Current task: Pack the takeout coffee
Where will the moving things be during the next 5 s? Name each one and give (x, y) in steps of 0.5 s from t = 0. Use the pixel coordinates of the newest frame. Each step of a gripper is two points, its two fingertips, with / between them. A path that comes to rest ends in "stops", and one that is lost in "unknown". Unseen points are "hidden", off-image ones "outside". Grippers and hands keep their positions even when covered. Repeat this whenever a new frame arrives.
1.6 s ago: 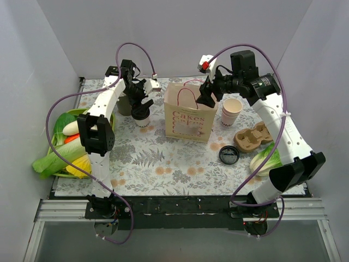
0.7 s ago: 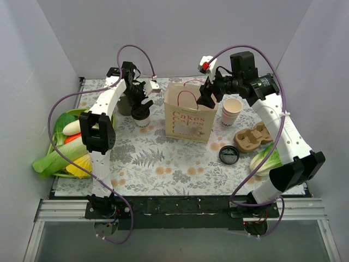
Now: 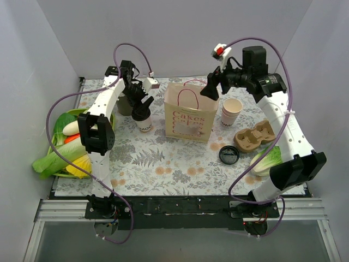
white coffee cup with black lid: (142, 120) (139, 117) (135, 115) (144, 86) (162, 70) (180, 87) (178, 105) (178, 117) (179, 120) (181, 124) (185, 130)
paper bag with pink handles: (190, 112) (190, 112) (190, 112) (190, 112) (190, 112) (190, 113) (190, 115) (189, 120) (189, 122) (188, 125) (186, 130)
robot's left gripper: (140, 107)/(146, 116) (138, 108)/(146, 117) (130, 104)/(139, 115) (128, 73)/(141, 85) (154, 58)/(164, 73) (172, 72)/(179, 87) (172, 93)/(177, 108) (172, 105)/(176, 121) (172, 108)/(176, 125) (177, 108)/(180, 126) (178, 119)/(178, 137)
robot's right gripper: (200, 92)/(210, 79) (200, 88)/(209, 77) (201, 92)/(209, 80) (201, 94)/(208, 81) (202, 94)/(207, 83) (209, 85)/(218, 70) (208, 92)/(216, 79) (200, 114)/(203, 97) (202, 110)/(204, 102) (200, 115)/(200, 115) (201, 121)/(201, 121)

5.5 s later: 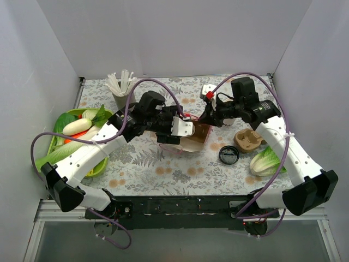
paper bag with pink handles: (181, 135) (175, 142) (172, 145) (171, 148) (170, 148) (168, 147) (167, 146) (166, 147) (166, 148) (166, 147) (166, 145)
robot's left gripper: (178, 118)/(177, 137) (173, 127)/(169, 146) (167, 129)/(163, 148) (164, 135)/(159, 153) (163, 135)/(158, 152) (162, 135)/(156, 152) (158, 132)/(154, 150) (156, 133)/(154, 150) (156, 136)/(154, 154) stops
robot's right gripper: (197, 121)/(197, 121) (190, 127)/(190, 127) (185, 131)/(185, 130) (187, 132)/(187, 132) (182, 134)/(182, 134) (179, 129)/(179, 129) (179, 125)/(179, 125) (178, 128)/(178, 128) (179, 131)/(179, 130) stops

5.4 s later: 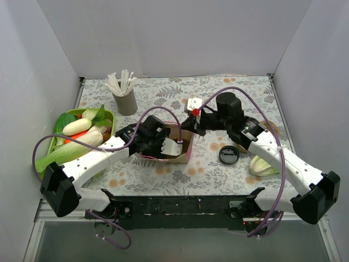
white coffee cup with black lid: hidden (156, 140) (158, 135) (159, 133) (160, 131) (159, 131) (159, 131) (158, 132) stops
paper bag with pink handles: (166, 143) (167, 136) stops
robot's left gripper: (156, 135)/(154, 151) (161, 129)/(157, 144) (163, 127)/(158, 142) (163, 126)/(159, 141) (163, 126)/(160, 141) (162, 125)/(159, 144) (163, 123)/(160, 142) (166, 118)/(165, 138) (169, 102)/(174, 123) (118, 41)/(142, 54) (112, 69)/(126, 74)
robot's right gripper: (180, 126)/(180, 126) (186, 115)/(191, 96) (197, 108)/(206, 91) (199, 109)/(208, 92) (198, 109)/(207, 93) (198, 108)/(207, 92) (197, 109)/(207, 93) (194, 118)/(203, 104) (194, 118)/(203, 106) (194, 111)/(204, 98) (194, 111)/(203, 98)

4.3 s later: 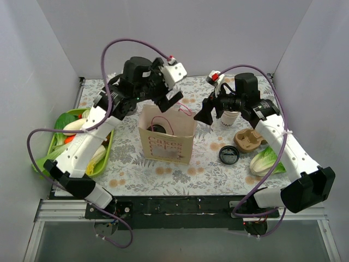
white wrapped straw: hidden (122, 91) (122, 91) hidden (123, 95) (123, 95) (123, 94) (122, 87) (116, 65) (151, 76) (157, 101)
robot's left gripper: (162, 77)/(176, 98) (99, 54)/(120, 61) (114, 75)/(126, 79) (116, 84)/(128, 91) (121, 89)/(129, 95) (122, 89)/(128, 93) (124, 90)/(126, 91) (123, 81)/(124, 81) (106, 61)/(107, 61) (133, 67)/(134, 68) (145, 97)/(146, 98)
robot's right gripper: (194, 116)/(203, 103) (194, 111)/(203, 98) (195, 114)/(204, 101) (195, 115)/(204, 102) (195, 116)/(205, 103) (195, 116)/(205, 103) (196, 116)/(205, 103) (195, 116)/(204, 104) (194, 106)/(204, 94) (198, 98)/(209, 87) (201, 101)/(212, 89)

